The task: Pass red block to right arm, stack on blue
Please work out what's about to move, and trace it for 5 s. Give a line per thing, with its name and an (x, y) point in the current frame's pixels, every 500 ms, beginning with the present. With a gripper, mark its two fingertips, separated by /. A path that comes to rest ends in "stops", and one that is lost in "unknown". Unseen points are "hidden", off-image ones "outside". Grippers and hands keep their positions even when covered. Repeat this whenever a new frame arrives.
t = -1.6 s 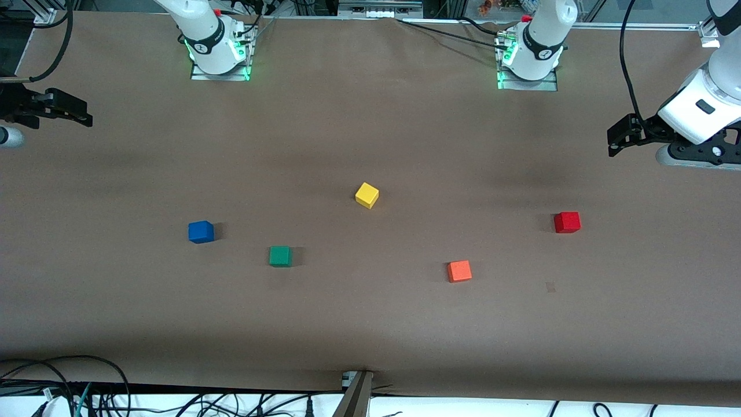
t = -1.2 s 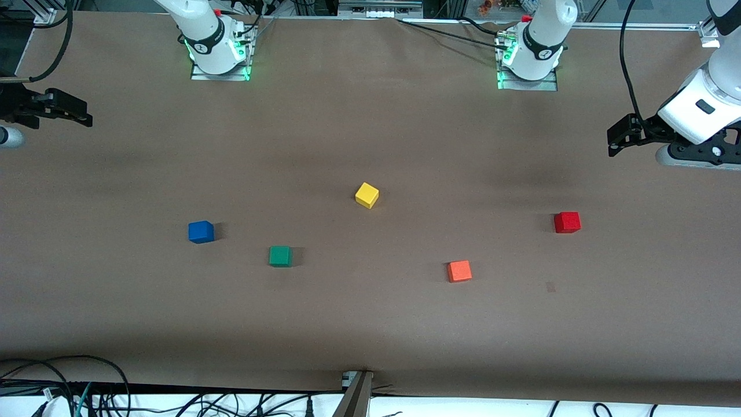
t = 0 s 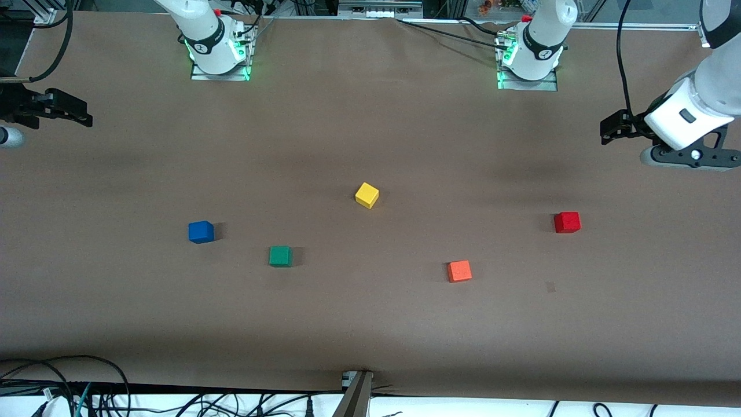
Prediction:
red block: (566, 222) (566, 222) (566, 222) (566, 222) (566, 222) (566, 222) (566, 222) (567, 226) (568, 230) (566, 232) (531, 229)
robot's left gripper: (604, 140)/(651, 144) (587, 147)/(630, 151) (580, 204)/(618, 206) (559, 230)/(591, 231) (559, 227)/(591, 229) (553, 222)/(583, 225) (550, 221)/(578, 224) (554, 224)/(572, 225) (559, 228)/(579, 231) (560, 225)/(579, 231) (534, 227)/(549, 241)
robot's right gripper: (40, 124)/(89, 122) (40, 124)/(89, 122) (40, 124)/(89, 122) (40, 124)/(89, 122) (40, 124)/(89, 122) (40, 124)/(89, 122) (41, 125)/(89, 123) (52, 133)/(99, 131) (57, 136)/(104, 133) (70, 142)/(115, 138) (128, 152)/(165, 144)

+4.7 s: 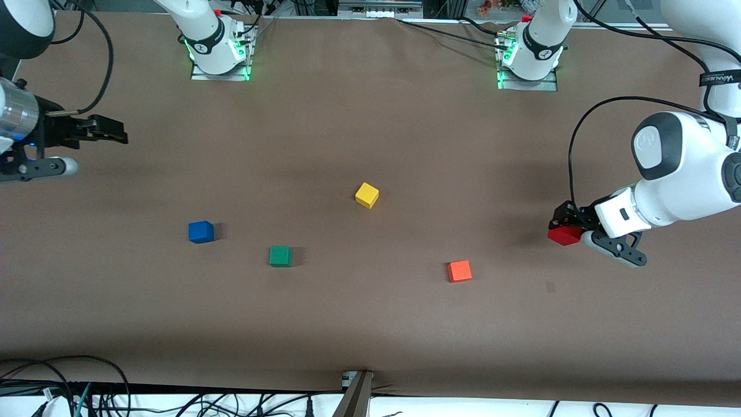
red block: (565, 233) (509, 226) (454, 219) (409, 213) (387, 211) (365, 208) (353, 207) (347, 206) (346, 206) (343, 207) (340, 208)
robot's left gripper: (550, 226)/(568, 235) (519, 225)/(530, 243) (450, 210)/(455, 233) (392, 202)/(394, 225) (363, 197)/(364, 223) (355, 195)/(356, 220) (341, 194)/(342, 218) (340, 194)/(342, 219) (340, 195)/(342, 220) (339, 195)/(341, 220) (341, 183)/(345, 228)
robot's right gripper: (81, 144)/(125, 139) (157, 164)/(187, 155) (218, 179)/(234, 173) (265, 198)/(270, 200) (306, 203)/(305, 210) (322, 203)/(315, 212) (336, 205)/(329, 212) (348, 205)/(344, 212) (349, 203)/(344, 209) (352, 205)/(350, 207) (346, 206)/(344, 208)

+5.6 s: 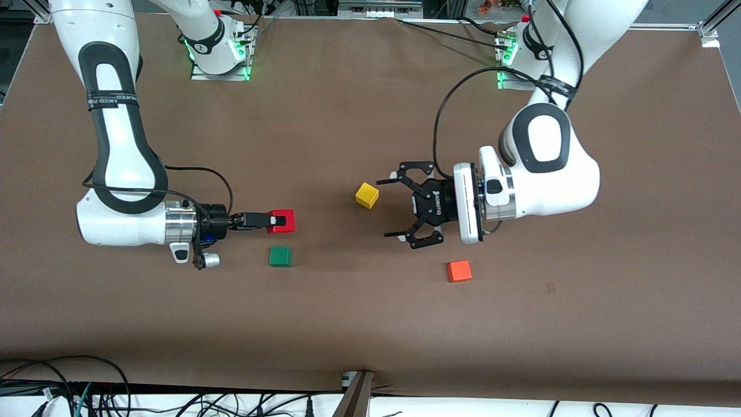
red block: (281, 220) (241, 223) (201, 226) (188, 227) stops
robot's left gripper: (376, 185)/(383, 232) (411, 176)/(416, 218) (467, 151)/(477, 185) (503, 160)/(530, 182) (548, 151)/(586, 162) (599, 156)/(644, 161) (622, 153)/(666, 151) (620, 156)/(663, 150) (622, 161)/(665, 154) (612, 160)/(656, 155) (609, 160)/(653, 155)
robot's right gripper: (281, 222)/(288, 221) (218, 224)/(234, 219) (180, 232)/(199, 228) (179, 231)/(197, 226) (179, 233)/(198, 229) (181, 231)/(200, 227) (182, 231)/(201, 226) (173, 233)/(204, 226) (154, 226)/(188, 217) (110, 208)/(149, 199) (81, 184)/(124, 177)

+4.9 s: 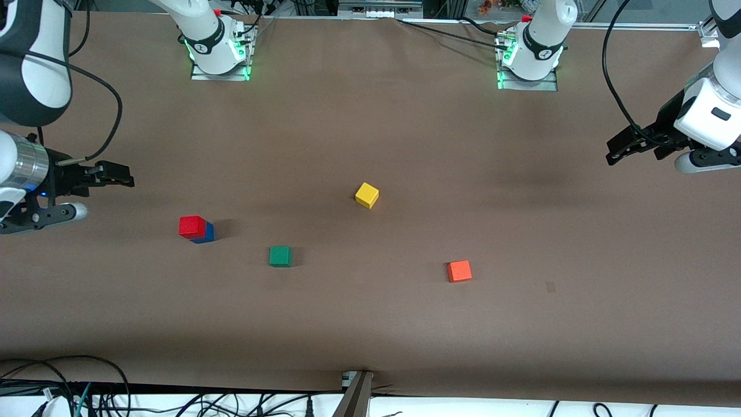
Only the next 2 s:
robot's right gripper: (88, 191)/(130, 182) (74, 152)/(120, 152) (62, 113)/(109, 116) stops

